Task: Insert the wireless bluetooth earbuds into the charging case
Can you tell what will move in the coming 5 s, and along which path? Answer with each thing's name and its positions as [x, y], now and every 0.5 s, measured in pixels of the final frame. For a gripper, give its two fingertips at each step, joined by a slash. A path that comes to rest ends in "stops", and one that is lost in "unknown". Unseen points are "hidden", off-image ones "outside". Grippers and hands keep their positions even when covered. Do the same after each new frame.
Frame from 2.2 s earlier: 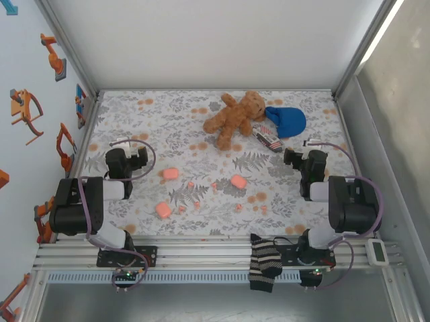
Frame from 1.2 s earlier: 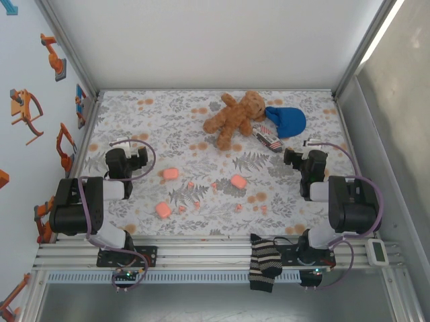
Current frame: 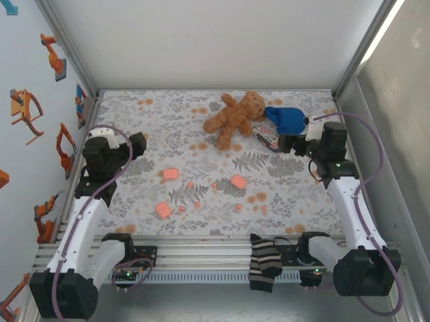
pink charging case: [239, 181] [239, 181] [239, 181] [239, 181] hidden hidden hidden [235, 158] hidden hidden hidden
robot's left gripper: [116, 140]/[139, 135] [143, 142]/[161, 141] [162, 139]/[176, 142] [164, 141]/[177, 143] [163, 142]/[177, 144] [163, 142]/[177, 144] [164, 142]/[178, 145] [175, 146]/[185, 151] [199, 149]/[203, 156] [215, 148]/[219, 152] [222, 149]/[225, 153]
robot's right gripper: [281, 136]/[304, 135] [260, 163]/[281, 156] [245, 184]/[263, 170] [238, 192]/[251, 178] [237, 191]/[246, 179] [237, 191]/[244, 182] [238, 186]/[243, 178] [237, 162]/[243, 153] [234, 156]/[239, 145] [232, 156]/[236, 145] [231, 156]/[235, 145]

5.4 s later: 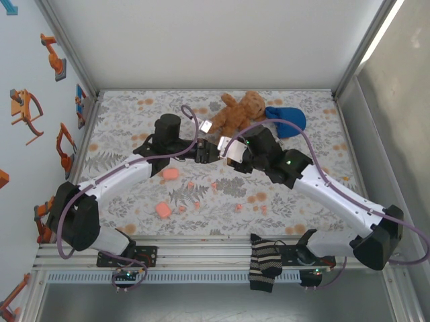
pink charging case: hidden hidden hidden [210, 141] [198, 137] stops
robot's left gripper: [224, 152]/[227, 156] [224, 152]/[226, 154] [223, 150]/[224, 151] [199, 142]/[201, 144] [188, 138]/[191, 142] [199, 141]/[200, 145] [200, 144]/[201, 148] stops
robot's right gripper: [230, 157]/[234, 146] [229, 157]/[232, 146] [226, 161]/[233, 142] [234, 144]/[251, 122] [220, 138]/[231, 122] [211, 149]/[218, 130] [209, 149]/[218, 131] [208, 143]/[217, 125] [208, 139]/[217, 122] [207, 135]/[217, 118] [209, 133]/[219, 116]

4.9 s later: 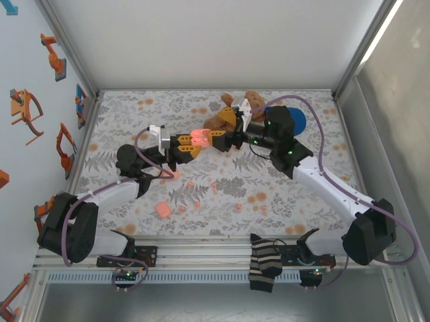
pink charging case: [201, 138] [198, 141] [187, 152] [189, 156] [190, 156] [190, 157] [190, 158] [191, 159] [192, 159] [195, 157] [197, 156]
pink earbud: [239, 207] [239, 207] [239, 207] [239, 207] [239, 207] [239, 207] [239, 207] [239, 208] [237, 199] [234, 177] [230, 155]
robot's left gripper: [200, 144]/[200, 149] [197, 147]/[197, 153] [185, 156]/[187, 162] [186, 161]/[188, 167] [187, 162]/[188, 167] [187, 162]/[188, 168] [187, 162]/[188, 168] [188, 164]/[189, 169] [188, 164]/[189, 170] [188, 165]/[189, 170] [191, 162]/[192, 167]
robot's right gripper: [207, 133]/[218, 115] [225, 139]/[239, 125] [239, 173]/[254, 171] [237, 198]/[249, 198] [234, 203]/[243, 202] [234, 205]/[242, 205] [234, 206]/[240, 206] [234, 207]/[240, 206] [235, 208]/[239, 207] [238, 199]/[241, 198] [238, 156]/[242, 154]

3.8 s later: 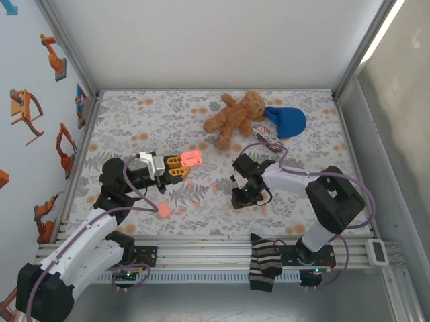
pink charging case: [191, 160] [194, 158] [196, 157] [199, 155] [205, 149] [206, 148] [206, 148] [207, 146] [207, 143] [205, 145] [200, 150]
pink earbud: [239, 208] [235, 186] [231, 164] [228, 142] [210, 144] [205, 146] [202, 149] [202, 150] hidden [202, 149] [197, 155]
robot's left gripper: [188, 164]/[189, 170] [188, 165]/[189, 170] [189, 164]/[191, 170] [196, 160]/[197, 165] [203, 154]/[204, 159] [204, 153]/[206, 158] [204, 153]/[206, 158] [206, 152]/[207, 157] [206, 149]/[208, 154] [205, 150]/[207, 155] [198, 156]/[200, 161]
robot's right gripper: [235, 207]/[240, 206] [236, 206]/[240, 205] [237, 174]/[240, 173] [230, 140]/[234, 138] [211, 143]/[214, 140] [206, 146]/[208, 142] [203, 147]/[206, 143] [200, 153]/[207, 144] [202, 137]/[218, 121] [226, 128]/[244, 119] [253, 154]/[271, 153]

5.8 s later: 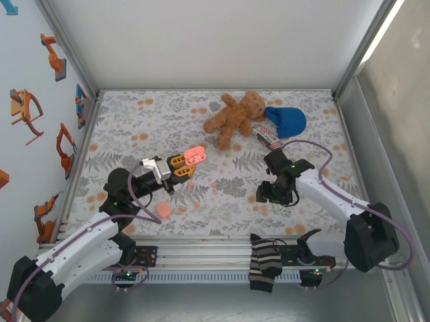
pink charging case: [195, 156] [196, 157] [196, 157] [196, 157] [196, 157] [197, 158] [200, 159] [204, 156] [214, 146] [221, 144] [223, 144]
pink earbud: [191, 160] [192, 161] [192, 161] [192, 161] [192, 161] [193, 162] [196, 162] [201, 159] [211, 150] [218, 146] [219, 147]
pink earbud: [264, 209] [264, 209] [264, 209] [264, 209] [266, 209] [266, 208] [265, 204] hidden hidden [239, 136] [230, 138]
robot's left gripper: [192, 161]/[194, 166] [193, 162]/[195, 167] [193, 162]/[195, 167] [193, 162]/[195, 167] [193, 162]/[195, 167] [194, 163]/[196, 168] [196, 165]/[198, 170] [201, 161]/[204, 166] [212, 153]/[214, 157] [219, 150]/[221, 154] [221, 150]/[223, 155]
robot's right gripper: [260, 200]/[273, 202] [259, 203]/[270, 205] [258, 206]/[268, 207] [259, 208]/[267, 208] [261, 208]/[267, 208] [262, 206]/[267, 206] [262, 194]/[267, 194] [259, 164]/[264, 162] [250, 141]/[255, 138] [239, 136]/[244, 132] [231, 137]/[235, 133]

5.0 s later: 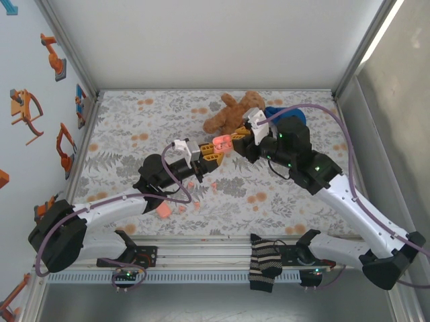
pink charging case: [223, 144] [224, 144] [223, 143] [223, 143] [223, 142] [223, 141] [222, 141] [216, 138] [205, 136] [196, 136] [200, 139]
pink earbud: [219, 147] [220, 147] [220, 147] [220, 146] [220, 145] [219, 144] [219, 144] [213, 141] [202, 140] [193, 140] [196, 142]
pink earbud: [230, 138] [228, 141] [227, 142] [227, 142] [227, 142] hidden hidden [217, 137] [210, 137] [202, 137] [204, 139]
robot's left gripper: [221, 150]/[223, 155] [221, 150]/[223, 155] [221, 150]/[224, 155] [221, 149]/[223, 153] [222, 149]/[224, 153] [221, 148]/[224, 152] [221, 147]/[224, 152] [218, 147]/[221, 151] [199, 141]/[202, 146] [196, 144]/[198, 148] [199, 146]/[201, 151]
robot's right gripper: [231, 137]/[235, 133] [229, 139]/[233, 135] [228, 139]/[233, 135] [228, 140]/[232, 136] [227, 141]/[232, 136] [225, 143]/[231, 137] [225, 137]/[234, 128] [226, 133]/[247, 118] [225, 133]/[243, 124] [205, 137]/[215, 130] [200, 144]/[207, 136]

